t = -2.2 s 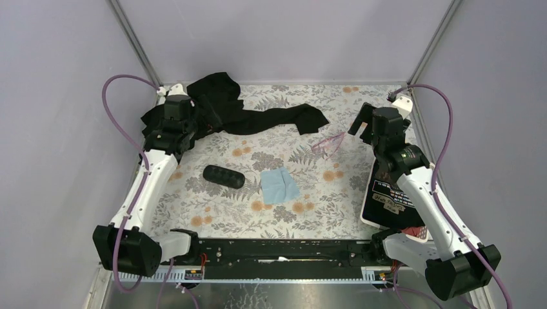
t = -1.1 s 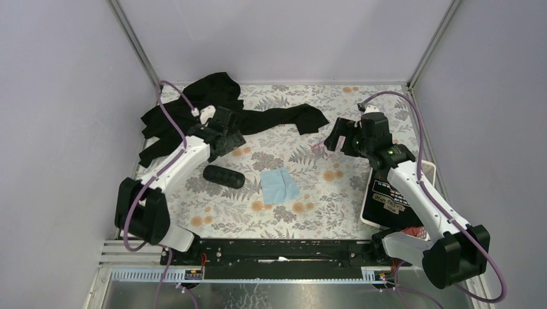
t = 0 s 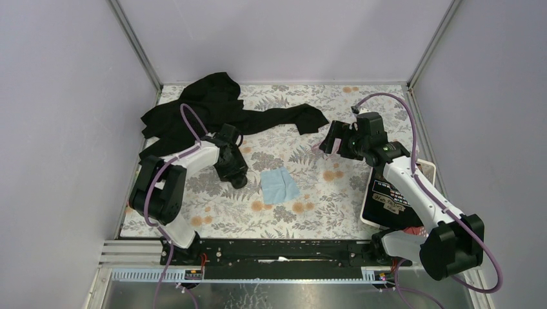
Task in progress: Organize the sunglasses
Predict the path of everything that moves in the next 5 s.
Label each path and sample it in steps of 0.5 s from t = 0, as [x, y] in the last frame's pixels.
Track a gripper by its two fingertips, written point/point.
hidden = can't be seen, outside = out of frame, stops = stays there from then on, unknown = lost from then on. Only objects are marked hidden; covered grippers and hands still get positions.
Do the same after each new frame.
black glasses case with tan lining: [232, 172] [246, 171] [247, 170] [247, 170] [249, 171] [256, 165] [262, 150] [263, 147] [264, 146] [265, 146] [270, 145]
robot's left gripper: [232, 179]/[244, 173] [239, 174]/[259, 170] [224, 154]/[243, 147] [191, 165]/[207, 150] [189, 174]/[204, 158] [205, 171]/[218, 155] [228, 151]/[235, 140] [248, 146]/[252, 137] [258, 142]/[260, 133] [263, 139]/[264, 132] [264, 142]/[265, 135]
robot's right gripper: [320, 147]/[341, 151] [320, 147]/[340, 152] [291, 162]/[313, 162] [241, 171]/[263, 165] [241, 177]/[257, 172] [254, 172]/[268, 171] [258, 158]/[264, 159] [259, 151]/[261, 155] [261, 150]/[261, 155] [261, 150]/[261, 156] [270, 146]/[267, 156]

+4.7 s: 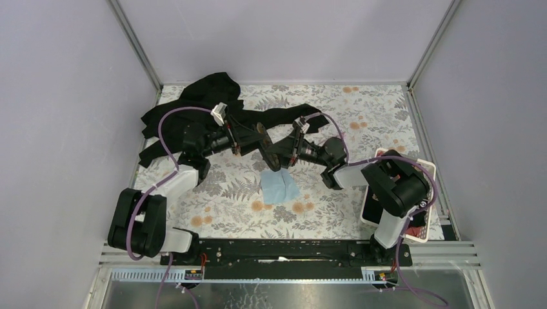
black glasses case with tan lining: [268, 147] [272, 144] [274, 142] [274, 142] [268, 137] [264, 149] [265, 155] [262, 158] stops
robot's left gripper: [264, 140]/[264, 133] [262, 139]/[263, 133] [262, 139]/[262, 134] [262, 141]/[262, 137] [257, 139]/[260, 134] [254, 144]/[260, 138] [255, 155]/[263, 145] [246, 150]/[258, 140] [242, 155]/[257, 147] [243, 166]/[257, 160] [246, 172]/[262, 168]
robot's right gripper: [266, 149]/[264, 156] [273, 140]/[269, 152] [278, 133]/[271, 146] [277, 137]/[273, 147] [285, 148]/[279, 167] [297, 145]/[306, 158] [308, 159]/[325, 169] [314, 160]/[334, 167] [296, 185]/[309, 185] [295, 190]/[300, 190] [302, 192]/[302, 192]

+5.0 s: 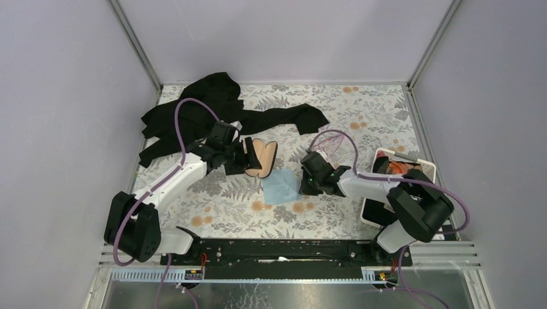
light blue cleaning cloth: [281, 186] [302, 197] [304, 197] [304, 197] [304, 197] [305, 196] [305, 192] [305, 193] [305, 171] [303, 178] [304, 190]
robot's left gripper: [246, 172]/[262, 167] [270, 188]/[289, 189] [275, 211]/[289, 212] [286, 212]/[288, 212] [287, 212]/[287, 212] [290, 204]/[290, 204] [293, 188]/[293, 188] [289, 189]/[289, 189] [289, 160]/[289, 160] [283, 183]/[283, 183] [285, 202]/[285, 202]
robot's right gripper: [300, 191]/[300, 191] [320, 205]/[328, 208] [324, 204]/[332, 206] [323, 208]/[330, 210] [320, 209]/[320, 209] [320, 205]/[320, 205] [318, 185]/[318, 185] [322, 190]/[322, 190] [323, 171]/[323, 171] [321, 184]/[321, 184] [320, 200]/[320, 200]

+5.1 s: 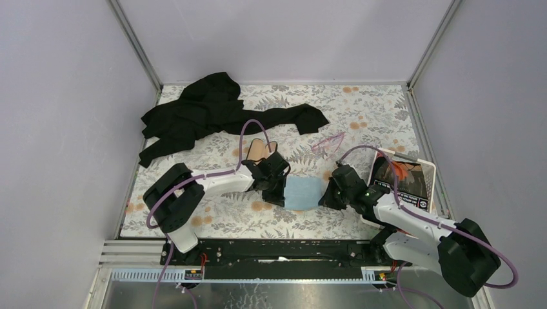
light blue cleaning cloth: [304, 193] [304, 198] [305, 198] [305, 198] [305, 198] [305, 198] [305, 198] [305, 200] [306, 202] stops
robot's left gripper: [284, 205]/[284, 205] [279, 210]/[281, 210] [281, 191]/[287, 192] [279, 180]/[285, 180] [285, 182]/[290, 182] [288, 183]/[288, 183] [289, 182]/[289, 182] [290, 181]/[290, 181] [289, 190]/[289, 190] [289, 192]/[289, 192] [289, 195]/[289, 195]
robot's right gripper: [319, 203]/[319, 203] [322, 211]/[325, 212] [325, 198]/[330, 199] [321, 183]/[326, 184] [317, 179]/[320, 179] [319, 180]/[319, 180] [321, 180]/[321, 180] [323, 182]/[323, 182] [324, 188]/[324, 188] [325, 197]/[325, 197] [325, 200]/[325, 200]

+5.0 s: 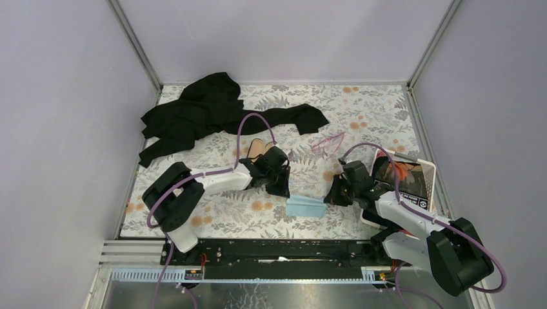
black glasses case with tan lining: [261, 159] [261, 159] [261, 159] [261, 159] [261, 159] [261, 159] [261, 159] [260, 163] [261, 170] stops
robot's left gripper: [289, 195]/[289, 195] [284, 197]/[289, 198] [293, 187]/[297, 188] [293, 187]/[297, 188] [289, 187]/[294, 187] [275, 178]/[280, 178] [266, 147]/[271, 146] [269, 167]/[273, 167] [268, 174]/[276, 175] [277, 201]/[293, 203] [287, 204]/[297, 204]
robot's right gripper: [325, 200]/[325, 200] [320, 201]/[329, 203] [319, 197]/[322, 197] [308, 211]/[311, 210] [307, 205]/[311, 205] [324, 183]/[328, 185] [323, 184]/[327, 185] [323, 185]/[327, 186] [323, 187]/[327, 188] [322, 201]/[331, 204] [322, 203]/[330, 206]

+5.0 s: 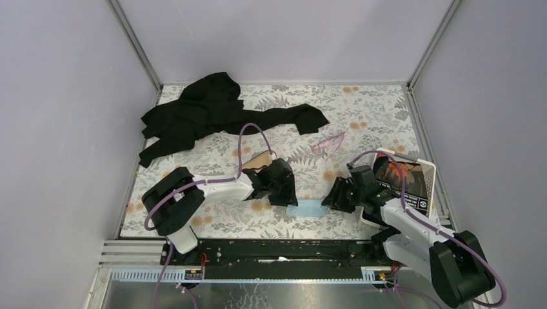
light blue cleaning cloth: [306, 207] [306, 207] [306, 207] [302, 199] [279, 174] [267, 173] stops
robot's left gripper: [288, 205]/[297, 204] [290, 205]/[295, 205] [292, 206]/[292, 206] [290, 197]/[290, 197] [262, 170]/[262, 170] [247, 174]/[247, 174] [248, 184]/[248, 184] [249, 184]/[249, 184] stops
robot's right gripper: [322, 203]/[330, 206] [318, 207]/[323, 209] [321, 207]/[321, 207] [315, 194]/[315, 194] [294, 169]/[294, 169] [277, 161]/[277, 161] [277, 169]/[277, 169] [280, 172]/[280, 172] stops

